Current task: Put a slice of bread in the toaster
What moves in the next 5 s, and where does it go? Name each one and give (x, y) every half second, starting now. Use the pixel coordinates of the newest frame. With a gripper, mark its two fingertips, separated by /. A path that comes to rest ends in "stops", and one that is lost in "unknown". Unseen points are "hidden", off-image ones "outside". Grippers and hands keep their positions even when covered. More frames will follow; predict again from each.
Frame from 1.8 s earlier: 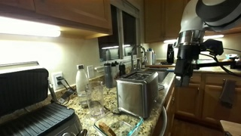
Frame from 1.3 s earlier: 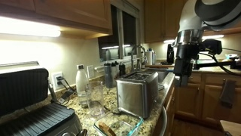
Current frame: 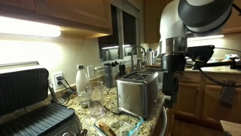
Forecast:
gripper: (173, 102)/(169, 108) (161, 113)/(156, 121) (149, 120)/(141, 130) (138, 126)/outside (126, 129)/outside (120, 128)/outside (117, 125)/outside (115, 124)/outside (113, 124)/outside (109, 128)/(104, 134) (106, 126)/(104, 129)

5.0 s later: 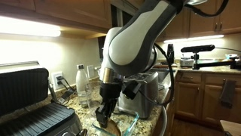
slice of bread: (110, 128) (106, 120) (108, 105) (111, 89) (115, 78) (121, 65) (131, 63) (137, 67) (138, 68) (138, 69) (137, 70)
gripper: (106, 126)/(104, 129) (101, 114)/(100, 116) (103, 101)/(102, 102) (108, 85)/(107, 85) (113, 74)/(111, 74) (120, 59)/(118, 59) (132, 59)/(130, 59) (138, 63)/(137, 63) (140, 64)/(138, 63) (139, 64)/(138, 63) (139, 66)/(138, 66)

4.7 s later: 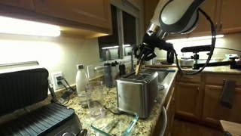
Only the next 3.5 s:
slice of bread: (138, 69) (137, 70) (135, 72) (135, 73) (135, 75) hidden hidden hidden
gripper: (139, 65)/(138, 64) (139, 67)/(137, 66) (138, 69)/(136, 68) (137, 71)/(135, 70) (137, 72)/(136, 71) (139, 73)/(134, 70) stops

